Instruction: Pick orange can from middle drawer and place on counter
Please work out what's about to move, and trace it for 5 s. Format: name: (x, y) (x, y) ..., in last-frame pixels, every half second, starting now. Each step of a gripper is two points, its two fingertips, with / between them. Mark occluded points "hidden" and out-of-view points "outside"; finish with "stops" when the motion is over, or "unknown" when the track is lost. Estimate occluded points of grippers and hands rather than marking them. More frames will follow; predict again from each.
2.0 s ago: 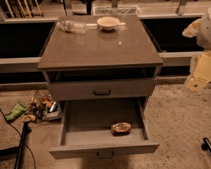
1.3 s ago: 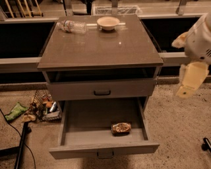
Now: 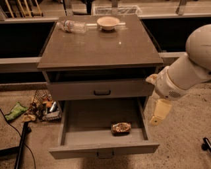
robot gripper: (146, 80)/(152, 125) (140, 92)/(147, 135) (134, 102)/(141, 142) (129, 108)/(137, 146) (126, 110)/(134, 144) (123, 111)/(131, 142) (122, 111)/(130, 141) (121, 109)/(127, 137) (120, 107)/(125, 134) (118, 107)/(123, 134) (116, 110)/(121, 136)

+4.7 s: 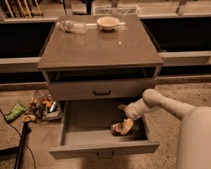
orange can: (121, 128) (121, 128) (121, 128) (121, 128) (123, 130) (124, 128) (126, 124) (128, 121) (131, 119) (135, 117) (137, 113)
robot gripper: (117, 107)/(122, 134) (115, 111)/(120, 137) (115, 116)/(119, 139) (116, 120)/(119, 139) (119, 124)/(120, 136) (120, 123)/(121, 135) (121, 118)/(123, 131) (124, 114)/(126, 128) (126, 112)/(129, 127) (130, 109)/(134, 126) (132, 105)/(136, 123)

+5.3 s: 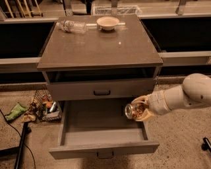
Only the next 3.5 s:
orange can: (136, 110) (131, 90) (129, 83) (124, 72) (118, 53) (112, 42) (108, 38) (109, 41)
robot gripper: (131, 103)/(136, 120) (125, 83)/(131, 101) (122, 75)/(129, 94) (118, 64)/(124, 82) (112, 46)/(117, 64) (107, 34)/(110, 51) (104, 30)/(105, 47) (105, 32)/(104, 48)

